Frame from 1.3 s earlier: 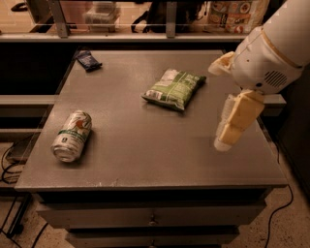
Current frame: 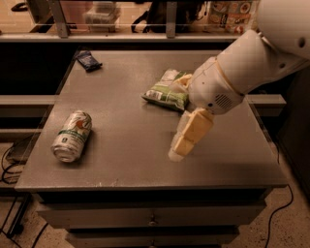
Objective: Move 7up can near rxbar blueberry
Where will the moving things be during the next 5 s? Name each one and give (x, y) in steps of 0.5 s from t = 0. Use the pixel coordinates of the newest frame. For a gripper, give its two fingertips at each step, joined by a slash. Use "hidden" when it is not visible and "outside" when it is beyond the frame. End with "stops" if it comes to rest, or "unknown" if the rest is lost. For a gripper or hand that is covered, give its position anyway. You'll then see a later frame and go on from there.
robot gripper: (174, 157)/(170, 87) (146, 160)/(149, 93) (131, 162)/(139, 98) (120, 164)/(131, 102) (109, 167)/(122, 108) (98, 169)/(112, 112) (89, 166)/(103, 109) (82, 162)/(96, 105) (76, 158)/(89, 101) (70, 159)/(84, 102) (62, 157)/(77, 108)

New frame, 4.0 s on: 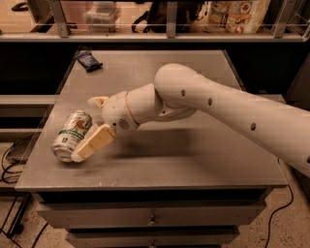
white and green 7up can: (72, 136) (72, 136) (71, 135) (68, 137) (81, 127) (103, 110) (124, 93) (125, 93) (129, 87) (134, 79) (138, 73)
robot gripper: (76, 158)/(89, 101) (70, 159)/(84, 102) (62, 157)/(77, 108) (60, 158)/(75, 111) (74, 145)/(88, 102) (98, 125)/(109, 88) (121, 105)/(130, 74) (121, 104)/(131, 74) (123, 98)/(135, 69) (125, 90)/(141, 63) (126, 83)/(144, 59)

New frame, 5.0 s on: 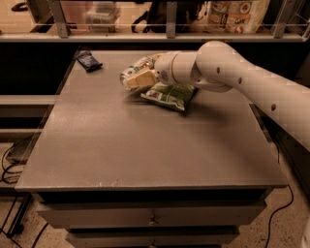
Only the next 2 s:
white and green 7up can: (138, 73) (134, 71) (130, 69) (125, 67) (118, 65)
robot gripper: (126, 83)/(144, 59) (121, 80)/(140, 57) (117, 77)/(137, 56) (113, 74)/(132, 54) (105, 73)/(125, 54)

